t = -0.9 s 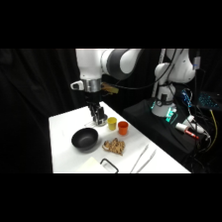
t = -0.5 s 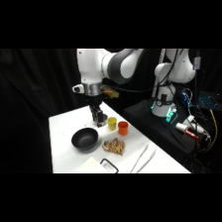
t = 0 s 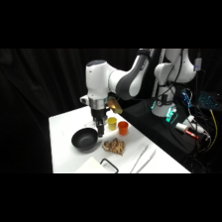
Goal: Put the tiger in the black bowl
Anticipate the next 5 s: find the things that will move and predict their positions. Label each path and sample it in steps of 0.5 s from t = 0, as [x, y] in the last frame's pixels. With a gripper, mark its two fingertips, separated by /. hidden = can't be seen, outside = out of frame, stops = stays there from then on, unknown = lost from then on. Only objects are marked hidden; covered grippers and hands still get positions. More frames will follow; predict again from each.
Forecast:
plush tiger toy: [114, 146] [114, 146] [114, 146] [113, 146] [112, 142] [106, 135] [96, 129] [89, 128] [84, 132] [83, 134] [84, 137]
black robot gripper: [101, 137]/[99, 129] [107, 146]/[107, 138] [110, 152]/[110, 143] [109, 153]/[110, 146] [108, 150]/[108, 145] [101, 144]/[101, 140] [91, 137]/[92, 133] [83, 136]/[84, 132] [77, 139]/[79, 135] [76, 140]/[78, 135] [74, 140]/[78, 132]

